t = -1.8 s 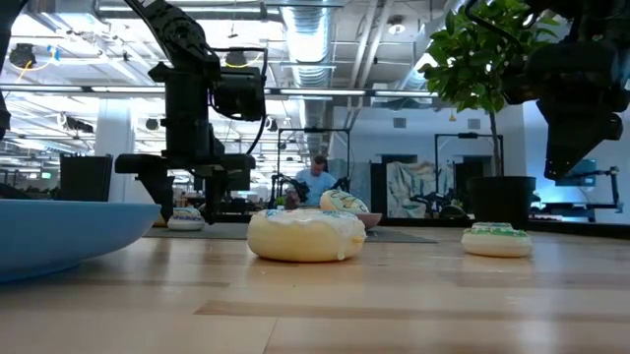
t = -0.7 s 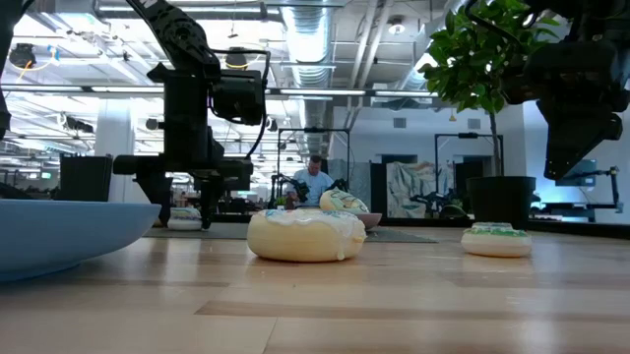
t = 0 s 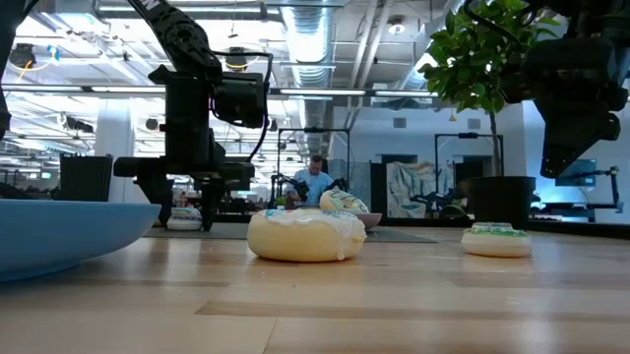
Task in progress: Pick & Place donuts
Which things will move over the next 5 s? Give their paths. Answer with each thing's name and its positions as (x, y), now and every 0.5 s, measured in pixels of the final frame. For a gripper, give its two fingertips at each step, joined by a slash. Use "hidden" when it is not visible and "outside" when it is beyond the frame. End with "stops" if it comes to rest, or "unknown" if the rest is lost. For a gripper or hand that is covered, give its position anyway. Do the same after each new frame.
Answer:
small white donut with purple icing: (184, 219) (184, 219) (184, 219) (167, 198) (149, 177) (135, 160) hidden hidden hidden hidden hidden
robot's left gripper: (169, 230)/(205, 232) (167, 230)/(204, 233) (167, 230)/(204, 233) (172, 230)/(201, 232) (186, 199)/(214, 201) (99, 171)/(140, 168) outside/(29, 186) outside/(29, 211) outside/(27, 211) outside/(43, 209) (10, 110)/(88, 112)

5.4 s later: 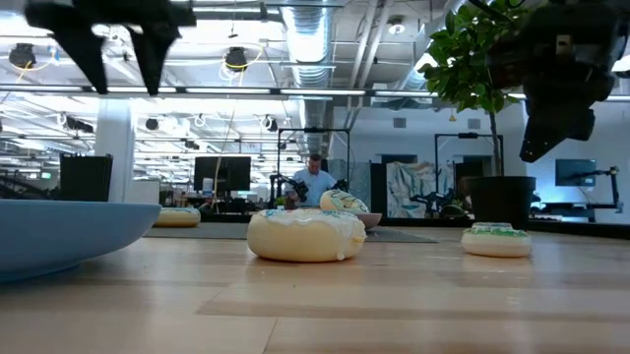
large donut with blue icing: (176, 217) (176, 217) (176, 217) (176, 217) (176, 217) (178, 212) (206, 188) (260, 171) (283, 185) (290, 187) (291, 194)
robot's left gripper: (103, 95)/(148, 99) (151, 166)/(184, 166) (145, 199)/(175, 203) (147, 222)/(173, 226) (154, 224)/(172, 225) (158, 224)/(171, 224) (181, 195)/(194, 192) (256, 177)/(267, 171) (282, 195)/(293, 191) (280, 196)/(291, 192) (277, 197)/(294, 191)
robot's right gripper: (525, 162)/(525, 162) (502, 158)/(502, 158) (474, 149)/(474, 149) stops

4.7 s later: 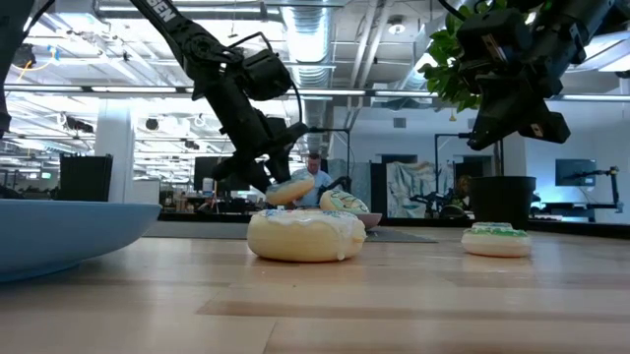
large donut with blue icing: (289, 188) (292, 199) stops
robot's left gripper: (279, 197)/(292, 192) (274, 199)/(292, 193) (267, 178)/(282, 170) (255, 105)/(269, 92) (245, 70)/(246, 68) (166, 130)/(166, 130) (175, 146)/(175, 146) (162, 116)/(162, 116) (145, 114)/(145, 114) stops
robot's right gripper: (472, 150)/(472, 150) (471, 150)/(471, 150) (471, 150)/(471, 150) (470, 150)/(470, 150) (513, 173)/(513, 173) (479, 164)/(479, 164) (505, 151)/(505, 151) (508, 144)/(508, 144) (493, 182)/(519, 184) (470, 198)/(517, 204) (467, 238)/(514, 243)

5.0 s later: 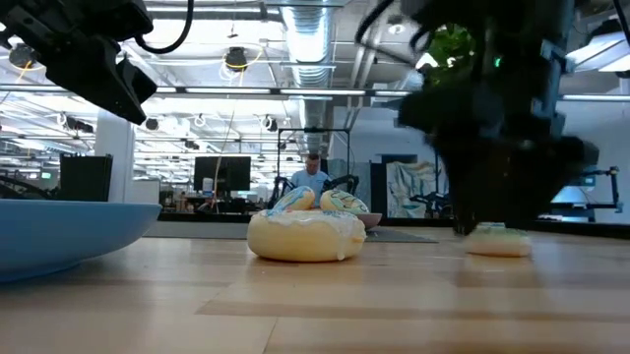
small donut with green icing: (496, 242) (481, 239) (477, 239) (476, 238) (450, 176) (314, 162) (151, 165) (83, 170) hidden hidden hidden
robot's left gripper: (144, 118)/(144, 118) (144, 117)/(144, 117) (144, 117)/(144, 117) (144, 117)/(144, 117) (144, 117)/(144, 117) (144, 117)/(144, 117) (143, 119)/(143, 119) (143, 119)/(143, 119) (143, 119)/(143, 119) (143, 119)/(143, 119) (162, 90)/(162, 90)
robot's right gripper: (467, 238)/(514, 243) (474, 247)/(521, 247) (443, 242)/(489, 244) (455, 244)/(487, 245) (442, 194)/(467, 202) (239, 24)/(263, 59) (95, 137)/(139, 159) (55, 158)/(114, 186) (44, 154)/(125, 191) (102, 84)/(161, 125) (265, 90)/(284, 111)

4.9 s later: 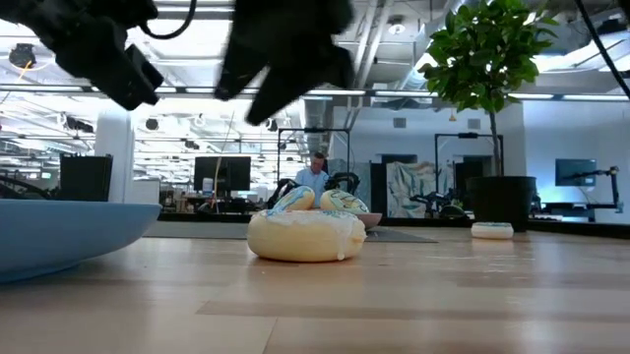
large donut with white icing: (306, 235) (306, 235) (306, 235) (306, 235) (306, 235) (306, 235) (306, 235) (306, 235) (305, 236) (304, 236) (313, 218)
robot's left gripper: (158, 98)/(158, 98) (213, 65)/(213, 65) (302, 67)/(302, 67) (325, 97)/(331, 91) (305, 121)/(327, 103) (303, 119)/(328, 100) (292, 145)/(315, 137) (292, 207)/(313, 207) (288, 244)/(305, 250) (294, 244)/(307, 249) (302, 230)/(316, 231)
robot's right gripper: (226, 96)/(251, 117) (476, 110)/(477, 126) (579, 145)/(572, 160) (588, 153)/(579, 167) (593, 163)/(582, 174) (591, 163)/(580, 174) (585, 163)/(575, 174) (585, 163)/(575, 174) (587, 167)/(578, 178) stops

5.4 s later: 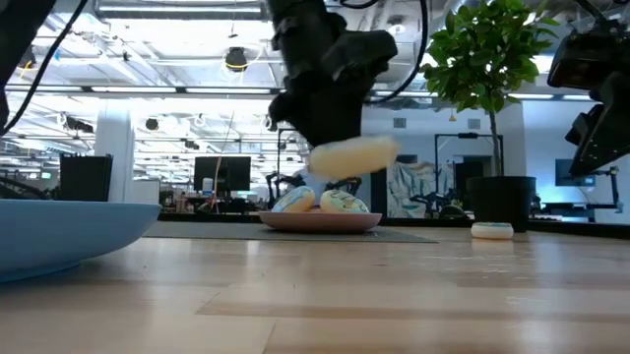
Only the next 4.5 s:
large donut with white icing: (352, 157) (312, 179) (304, 190) (312, 194) (307, 200) stops
robot's left gripper: (338, 167)/(354, 163) (304, 158)/(311, 166) (306, 181)/(311, 191) (309, 185)/(315, 193) (295, 195)/(301, 205) (302, 193)/(307, 203) (301, 190)/(306, 200) stops
robot's right gripper: (586, 167)/(576, 177) (562, 164)/(557, 173) (535, 167)/(535, 176) (530, 168)/(531, 177) (531, 169)/(532, 177) (531, 169)/(532, 177) (530, 168)/(532, 177) (530, 168)/(532, 177) (528, 165)/(529, 174) (526, 164)/(528, 173)

